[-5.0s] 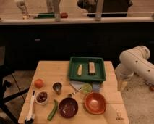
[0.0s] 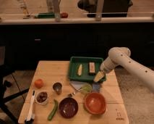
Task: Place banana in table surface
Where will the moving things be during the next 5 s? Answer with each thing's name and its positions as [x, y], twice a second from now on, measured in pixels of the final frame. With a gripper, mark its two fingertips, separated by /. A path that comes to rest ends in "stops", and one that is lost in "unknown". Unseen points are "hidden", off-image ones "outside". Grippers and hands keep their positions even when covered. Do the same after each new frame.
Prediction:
robot's right gripper: [95, 81]/[100, 69] [92, 79]/[98, 68] [90, 77]/[96, 67] [89, 76]/[95, 66] [88, 75]/[94, 65] [88, 76]/[95, 66] [88, 77]/[95, 67] [89, 78]/[95, 68] [87, 75]/[94, 66] [83, 75]/[90, 66] [81, 75]/[88, 66]

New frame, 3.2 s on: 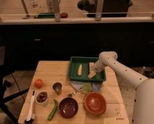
robot's right gripper: [89, 77]/[95, 68] [88, 77]/[95, 67] [85, 75]/[93, 65] [82, 74]/[89, 66] [80, 75]/[87, 66] [78, 75]/[85, 67] [76, 75]/[84, 67] [79, 76]/[86, 68] [81, 78]/[88, 69] [81, 78]/[88, 70] [80, 77]/[87, 69]

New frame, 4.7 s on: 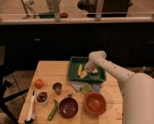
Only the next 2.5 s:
robot's right gripper: [81, 78]/[88, 70] [79, 77]/[87, 69] [77, 76]/[85, 69] [74, 75]/[83, 68] [74, 75]/[82, 68] [75, 74]/[80, 70]

